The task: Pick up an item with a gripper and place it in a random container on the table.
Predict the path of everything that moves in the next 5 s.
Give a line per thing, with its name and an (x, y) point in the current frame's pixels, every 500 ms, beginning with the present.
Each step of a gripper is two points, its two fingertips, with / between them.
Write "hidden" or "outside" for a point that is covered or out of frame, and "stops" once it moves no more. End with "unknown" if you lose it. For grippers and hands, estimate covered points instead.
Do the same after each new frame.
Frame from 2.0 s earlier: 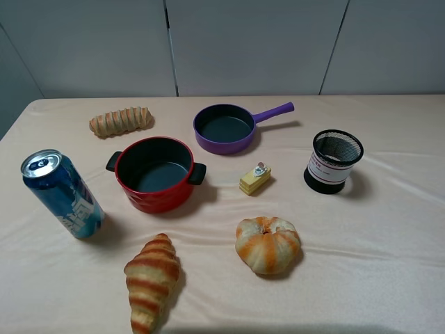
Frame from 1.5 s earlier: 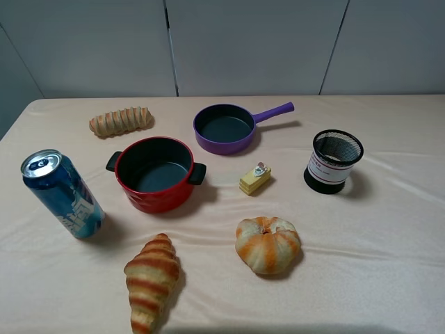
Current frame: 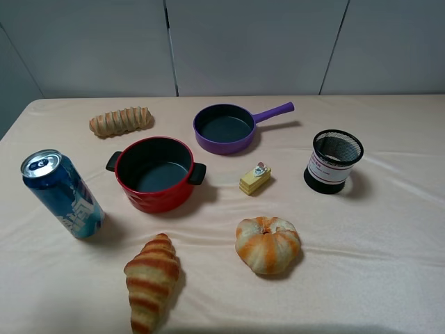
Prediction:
blue drink can: (63, 195) (63, 195) (63, 195) (63, 195) (63, 195) (63, 195) (63, 195) (64, 194) (65, 193) (65, 192) (54, 187)
black robot gripper: outside (18, 158)/(0, 143) (35, 170)/(0, 152) (47, 181)/(0, 160) (57, 193)/(6, 171) (70, 203)/(22, 181) (79, 211)/(34, 188) (76, 216)/(35, 194) (72, 212)/(42, 196) (72, 211)/(41, 194) (58, 208)/(26, 191)

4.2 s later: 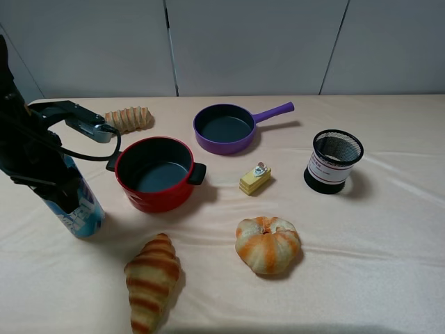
blue drink can: (65, 193) (63, 191) (49, 185) (41, 150) (53, 121) (93, 120) (116, 131) (137, 144) (153, 147) stops
black robot gripper: (72, 212)/(42, 196) (70, 210)/(39, 194) (53, 206)/(20, 190) (48, 170)/(10, 154) (60, 141)/(20, 126) (99, 133)/(63, 116) (124, 144)/(91, 127) (147, 157)/(118, 141) (160, 161)/(133, 146) (161, 161)/(136, 147) (167, 163)/(130, 143)

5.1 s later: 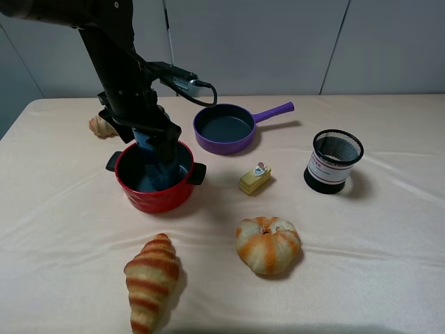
black robot gripper: (168, 164)/(129, 143) (168, 148)/(128, 126) (162, 124)/(119, 101) (131, 120)/(81, 97) (78, 145)/(22, 122) outside outside outside outside outside outside

